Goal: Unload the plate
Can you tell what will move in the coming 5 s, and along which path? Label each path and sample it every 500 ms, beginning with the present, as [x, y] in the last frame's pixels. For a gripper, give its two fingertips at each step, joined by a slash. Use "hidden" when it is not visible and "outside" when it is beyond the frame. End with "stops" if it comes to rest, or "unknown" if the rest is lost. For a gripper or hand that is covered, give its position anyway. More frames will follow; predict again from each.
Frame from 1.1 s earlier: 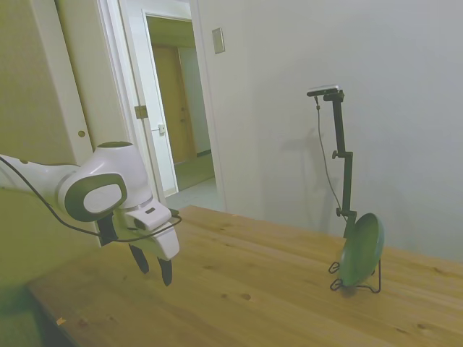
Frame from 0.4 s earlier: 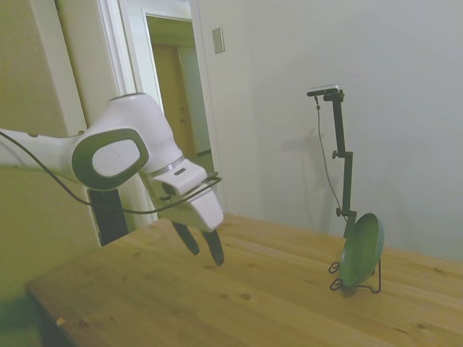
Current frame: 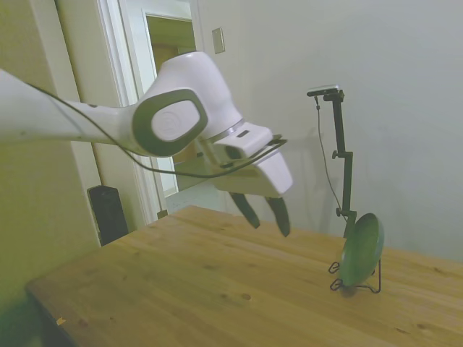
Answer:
green plate: [362, 250] [362, 250] [362, 250] [362, 250] [362, 250] [362, 250] [362, 250] [363, 249] [357, 233] [323, 186] [256, 179]
gripper: [284, 234]/[257, 226] [350, 210]/[318, 206] [367, 219]/[334, 216] [387, 215]/[354, 215] [400, 223]/[366, 224] [405, 228]/[371, 230] [403, 231]/[376, 233] [393, 233]/[382, 234] [387, 224]/[387, 224] [345, 173]/[345, 173] [279, 171]/[279, 171]

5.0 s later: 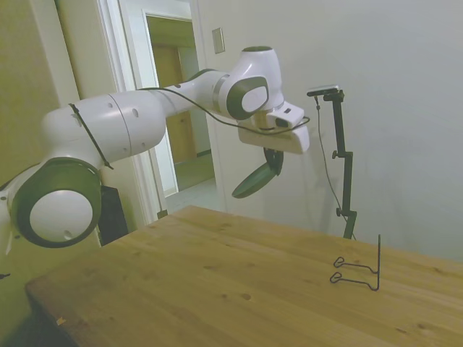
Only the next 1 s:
green plate: [256, 179] [243, 223] [232, 258]
gripper: [279, 171]/[279, 171] [265, 235]/[265, 235] [254, 265]/[254, 265]

